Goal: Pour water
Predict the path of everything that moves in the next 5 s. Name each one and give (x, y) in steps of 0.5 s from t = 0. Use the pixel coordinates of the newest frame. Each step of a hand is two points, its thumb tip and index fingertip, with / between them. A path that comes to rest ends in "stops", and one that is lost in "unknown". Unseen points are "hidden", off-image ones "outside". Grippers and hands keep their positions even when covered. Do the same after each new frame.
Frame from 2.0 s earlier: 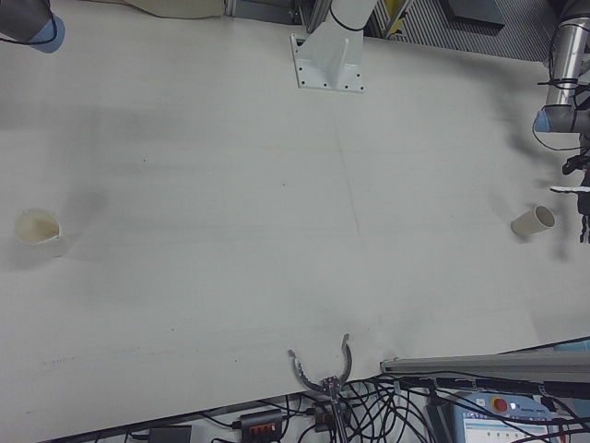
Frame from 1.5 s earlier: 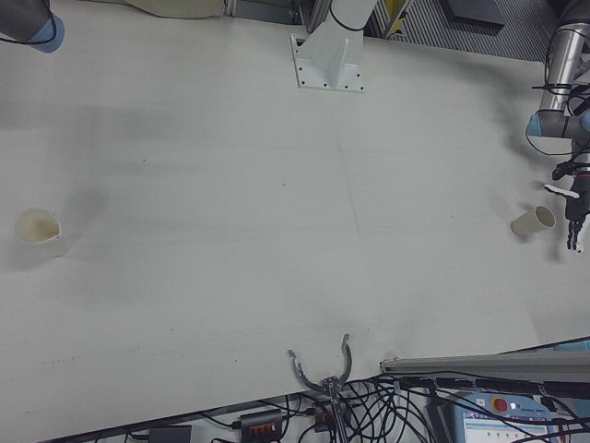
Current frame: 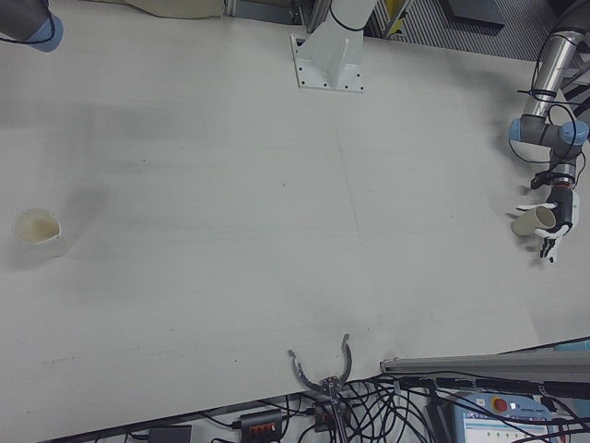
stack of white paper cups: (42, 232) (42, 232) (42, 232) (42, 232) (42, 232) (50, 223) (58, 215) (82, 199) (178, 143) (272, 91) (318, 107)
beige cup: (533, 221) (538, 221) (545, 221) (548, 221) (548, 221) (544, 221) (541, 221) (526, 218) (453, 205) (384, 191) (369, 182)
left robot hand: outside outside outside outside (63, 199)/(26, 260) (69, 196)/(48, 252) (76, 193)/(71, 243) (96, 181)/(108, 228) (182, 123)/(216, 181) (266, 70)/(320, 137) (318, 89)/(356, 149)
right robot hand: (516, 208)/(536, 231) (520, 212)/(542, 228) (526, 216)/(544, 227) (529, 218)/(545, 227) (529, 218)/(546, 226) (525, 218)/(541, 227) (521, 218)/(537, 227) (505, 215)/(519, 225) (434, 198)/(443, 210) (367, 182)/(371, 195) (354, 173)/(358, 186)

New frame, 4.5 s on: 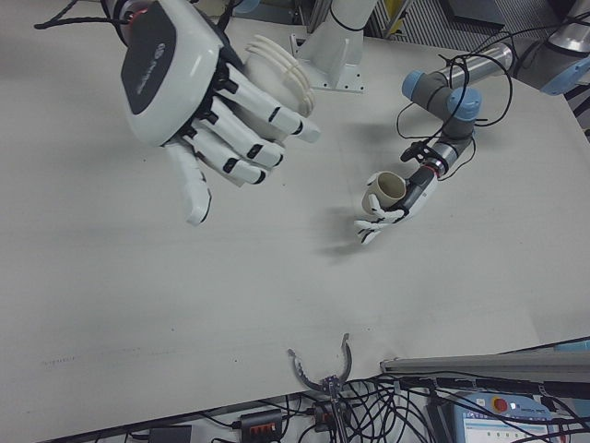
stack of white paper cups: (269, 90) (315, 107) (362, 123) (310, 136) (205, 149) (100, 161) (22, 194) hidden hidden hidden (4, 259)
beige cup: (384, 192) (370, 183) (355, 173) (376, 180) (417, 196) (458, 212) (501, 223) (520, 228) (525, 231) stops
left robot hand: (263, 69)/(318, 137) (315, 88)/(354, 148) (367, 106)/(389, 160) (318, 124)/(333, 171) (213, 142)/(226, 182) (109, 161)/(119, 192) outside outside outside outside (21, 210)/(0, 277)
right robot hand: (368, 183)/(372, 196) (354, 173)/(359, 187) (341, 164)/(346, 178) (362, 171)/(368, 185) (402, 187)/(410, 202) (442, 204)/(452, 218) (484, 216)/(496, 230) (501, 223)/(515, 236) (504, 227)/(521, 240) (505, 219)/(520, 244) (517, 211)/(531, 248)

